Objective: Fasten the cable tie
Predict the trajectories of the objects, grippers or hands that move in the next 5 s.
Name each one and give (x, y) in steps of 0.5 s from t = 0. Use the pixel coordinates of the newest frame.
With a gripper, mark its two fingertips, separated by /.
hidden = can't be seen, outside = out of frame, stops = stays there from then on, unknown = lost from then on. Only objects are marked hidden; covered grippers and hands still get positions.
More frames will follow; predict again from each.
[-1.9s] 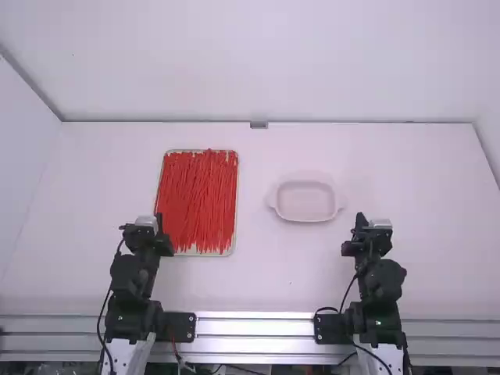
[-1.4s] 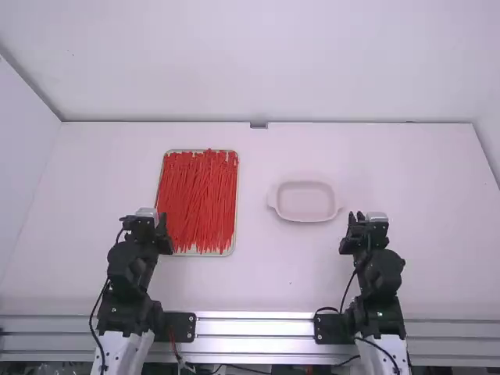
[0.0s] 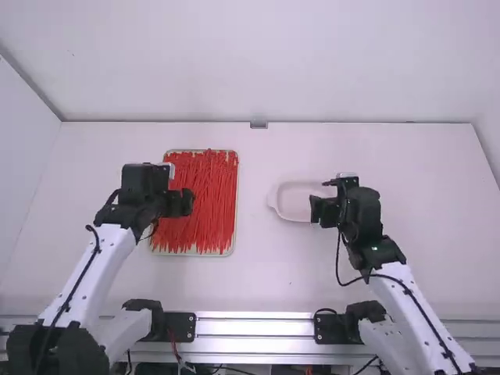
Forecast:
robot's left gripper: (166, 199)/(195, 198) (167, 199)/(198, 197) (166, 201)/(197, 195) (164, 199)/(194, 194) (165, 181)/(196, 177) (171, 165)/(200, 161) (169, 169)/(197, 167) (174, 165)/(195, 166) (184, 169)/(194, 170) (187, 172)/(198, 174) (187, 173)/(197, 175)
robot's right gripper: (310, 197)/(341, 193) (303, 197)/(336, 192) (300, 190)/(333, 185) (298, 192)/(330, 186) stops

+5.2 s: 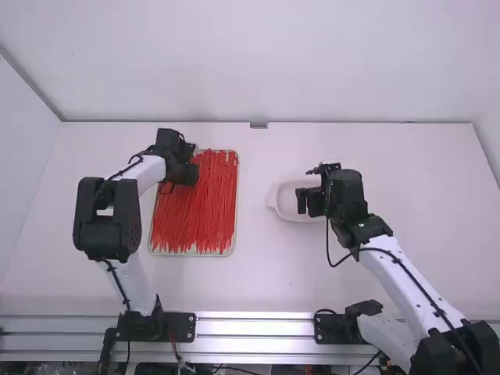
robot's left gripper: (188, 176)/(198, 178) (185, 178)/(196, 179) (183, 164)/(197, 165) (185, 166)/(199, 167) (187, 171)/(198, 171) (190, 174)/(199, 175) (187, 175)/(197, 175) (189, 173)/(196, 173) (191, 174)/(194, 174) stops

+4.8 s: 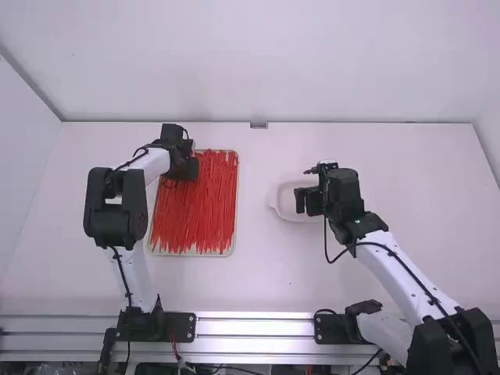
red cable tie: (175, 200) (176, 189) (176, 167) (166, 149) (161, 170) (173, 195) (191, 200) (212, 194) (235, 194) (248, 196) (252, 195)
robot's left gripper: (192, 174)/(193, 174) (191, 154)/(192, 154) (183, 122)/(184, 122) (167, 100)/(168, 100) (153, 109)/(154, 109) (159, 146)/(160, 146) (180, 152)/(181, 152) (215, 147)/(216, 147) (240, 150)/(241, 150) (248, 152)/(248, 153) (248, 152)/(249, 152)
robot's right gripper: (295, 190)/(327, 184) (295, 191)/(327, 185) (295, 191)/(327, 185) (295, 191)/(327, 185) (294, 191)/(326, 185) (275, 186)/(306, 177) (249, 181)/(275, 165) (235, 188)/(256, 167) (233, 188)/(255, 166) (238, 177)/(257, 161) (247, 169)/(248, 168)

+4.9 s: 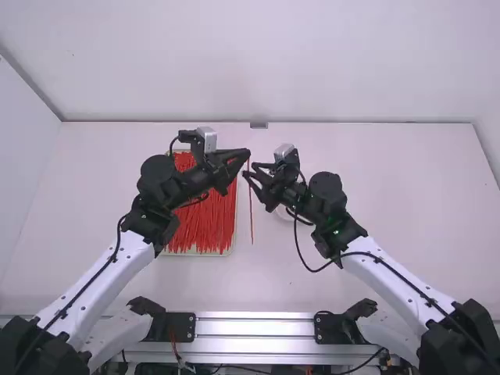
red cable tie: (251, 196) (256, 191) (273, 188) (279, 186) (280, 185) (277, 179) (272, 170) stops
robot's left gripper: (248, 152)/(249, 152) (244, 149)/(254, 156) (242, 146)/(255, 160) (244, 141)/(263, 169) (233, 123)/(244, 156) (256, 119)/(252, 153) (272, 128)/(265, 158) (278, 138)/(273, 156) (278, 137)/(274, 153) (277, 143)/(277, 143) (277, 142)/(277, 142)
robot's right gripper: (244, 172)/(251, 166) (248, 168)/(248, 168) (266, 163)/(266, 163) (273, 164)/(273, 164) (272, 165)/(272, 165) (269, 158)/(269, 158) (268, 151)/(268, 151) (264, 154)/(264, 154) (266, 153)/(266, 153) (267, 152)/(267, 152) (264, 159)/(270, 147)

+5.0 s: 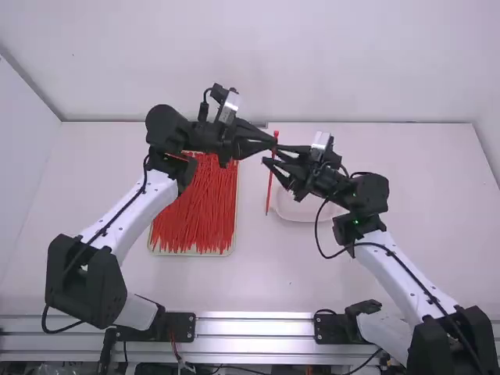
red cable tie: (271, 172) (266, 160) (263, 153) (260, 145) (259, 141) (269, 135) (294, 120) (309, 106) (315, 93) (306, 101) (298, 114)
robot's left gripper: (277, 142)/(277, 142) (266, 128)/(266, 128) (257, 111)/(257, 111) (257, 102)/(257, 102) (256, 100)/(256, 100) (242, 85)/(243, 104) (240, 92)/(243, 111) (239, 91)/(244, 112) (239, 91)/(244, 111) (239, 90)/(244, 110) (242, 91)/(248, 108)
robot's right gripper: (264, 159)/(270, 147) (261, 167)/(269, 151) (258, 173)/(266, 157) (252, 179)/(256, 168) (253, 176)/(253, 176) (264, 170)/(264, 170) (284, 155)/(284, 155) (295, 139)/(295, 139) (302, 126)/(302, 126) (304, 136)/(304, 136) (304, 148)/(304, 148)

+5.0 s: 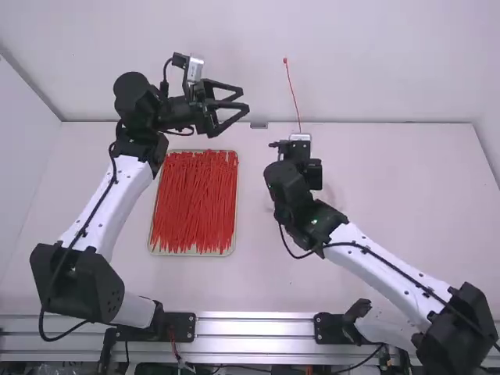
red cable tie: (298, 114) (293, 119) (288, 124) (284, 127) (279, 128) (275, 128) (268, 132) (258, 139) (249, 145) (245, 150) (245, 154)
robot's left gripper: (242, 91)/(248, 108) (263, 93)/(269, 111) (266, 88)/(274, 102) (269, 86)/(273, 95) (271, 88)/(271, 89) (270, 89)/(270, 89) (260, 91)/(260, 91) (243, 95)/(243, 95) (246, 109)/(246, 109) (248, 124)/(248, 124) (248, 126)/(248, 126)
robot's right gripper: (304, 148)/(304, 148) (305, 156)/(305, 156) (301, 160)/(301, 160) (296, 162)/(296, 162) (294, 162)/(294, 162) (287, 162)/(301, 163) (240, 177)/(279, 168) (235, 179)/(275, 160) (252, 171)/(287, 143) (273, 168)/(289, 134) (279, 168)/(281, 134)

